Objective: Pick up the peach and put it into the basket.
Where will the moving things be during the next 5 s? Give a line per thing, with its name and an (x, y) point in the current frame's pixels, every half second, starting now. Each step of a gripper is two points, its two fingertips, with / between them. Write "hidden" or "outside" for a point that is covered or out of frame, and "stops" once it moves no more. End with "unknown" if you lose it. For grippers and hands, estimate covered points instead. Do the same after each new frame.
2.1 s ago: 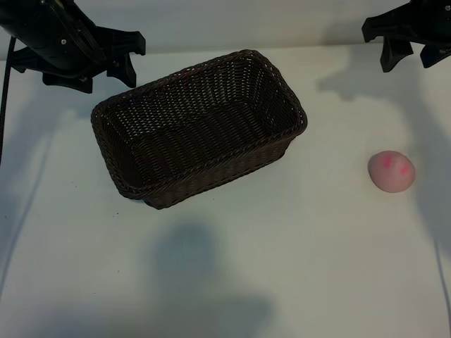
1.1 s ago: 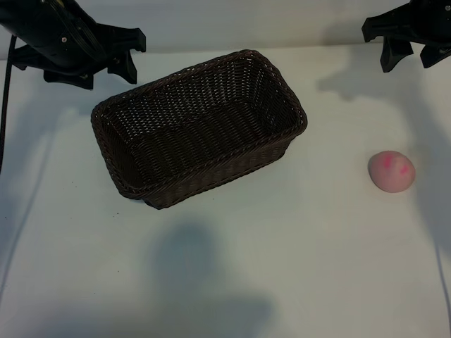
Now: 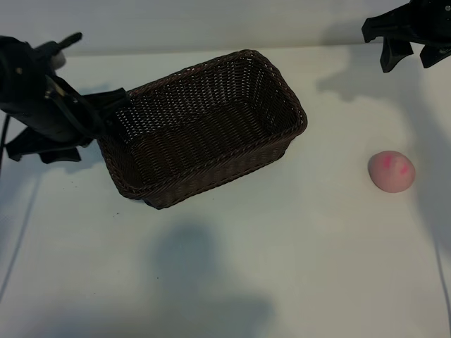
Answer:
dark brown wicker basket: (199, 130) (199, 130) (206, 127) (215, 122) (225, 116) (235, 121) (250, 136) (254, 137) stops
robot's left gripper: (83, 152)/(116, 137) (118, 170)/(146, 155) (132, 165)/(137, 162) (141, 149)/(146, 147) (144, 116)/(149, 114) (151, 131)/(156, 129) (175, 143)/(180, 142) (169, 144)/(196, 137) (126, 111)/(164, 107) (118, 96)/(152, 93) (120, 96)/(150, 93)
robot's right gripper: (386, 67)/(421, 63) (386, 67)/(421, 63) (387, 69)/(422, 65) (387, 70)/(422, 66) (389, 74)/(424, 70) (389, 75)/(425, 71) (389, 75)/(425, 71) (389, 75)/(425, 71) (388, 75)/(424, 72) (398, 89)/(434, 84) (387, 123)/(420, 120)

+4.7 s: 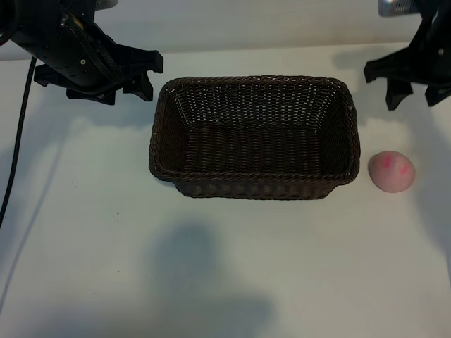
pink peach: (392, 171) (392, 171) (393, 173) (393, 172) (358, 144) (324, 116) (306, 116) (299, 133) (291, 150) (288, 157) (288, 157)
robot's right gripper: (392, 107)/(426, 103) (388, 143)/(421, 140) (393, 175)/(410, 173) (404, 171)/(406, 171) (417, 104)/(420, 103) (348, 94)/(351, 94) (289, 115)/(292, 115) (279, 142)/(296, 139) (277, 120)/(306, 112) (325, 86)/(357, 78) (363, 77)/(396, 71)

